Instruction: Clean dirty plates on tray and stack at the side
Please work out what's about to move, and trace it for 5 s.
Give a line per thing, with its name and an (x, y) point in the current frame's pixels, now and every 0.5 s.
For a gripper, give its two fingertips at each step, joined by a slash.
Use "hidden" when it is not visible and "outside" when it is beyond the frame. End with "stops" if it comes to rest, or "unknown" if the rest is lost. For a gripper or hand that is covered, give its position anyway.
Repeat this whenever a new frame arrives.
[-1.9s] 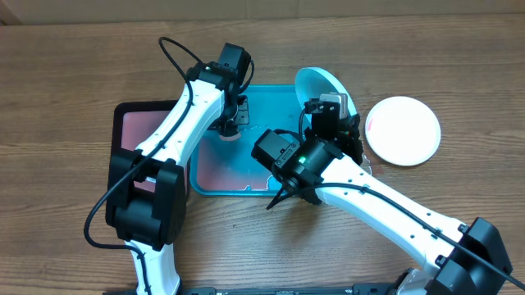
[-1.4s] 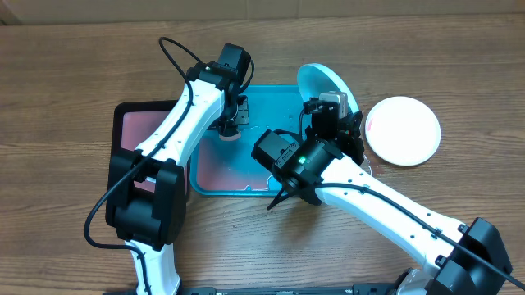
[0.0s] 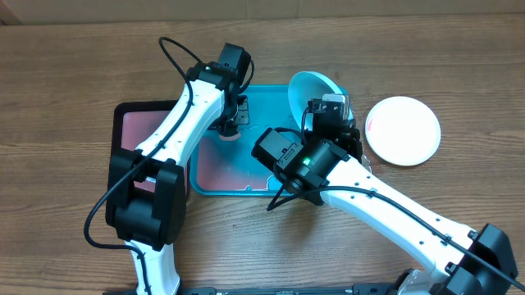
light blue plate: (319, 107) (317, 108) (311, 104) (363, 98) (377, 109) (390, 120) (403, 131) stops
green and pink sponge: (230, 128) (230, 128) (230, 128) (230, 128) (214, 126) (199, 125) (184, 124) (168, 128) (170, 136) hidden hidden
robot's left gripper: (228, 123)/(229, 123) (228, 123)/(229, 123) (228, 122)/(229, 122) (229, 122)/(229, 122) (229, 122)/(229, 122) (216, 117)/(217, 117) (178, 120)/(179, 120) (163, 124)/(163, 124) (156, 138)/(172, 133) (181, 91)/(224, 86) (192, 92)/(235, 89)
robot's right gripper: (354, 125)/(354, 125) (352, 126)/(352, 126) (348, 125)/(348, 125) (402, 117)/(402, 117) (441, 147)/(441, 147) (417, 127)/(445, 151) (363, 112)/(398, 127) (349, 114)/(385, 126) (349, 115)/(385, 127) (361, 90)/(404, 99) (404, 105)/(463, 106)

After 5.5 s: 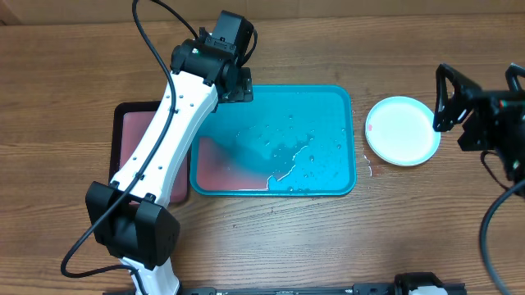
robot's left gripper: (192, 92)/(235, 89) (192, 92)/(235, 89) (192, 92)/(235, 89) (192, 92)/(235, 89) (192, 92)/(235, 89) (229, 62)/(276, 64) (195, 67)/(244, 77) (173, 130)/(219, 144) (157, 157)/(202, 166) (158, 162)/(203, 173) (160, 169)/(204, 179)
robot's right gripper: (425, 77)/(494, 73) (378, 143)/(429, 131) (364, 172)/(408, 159) stops

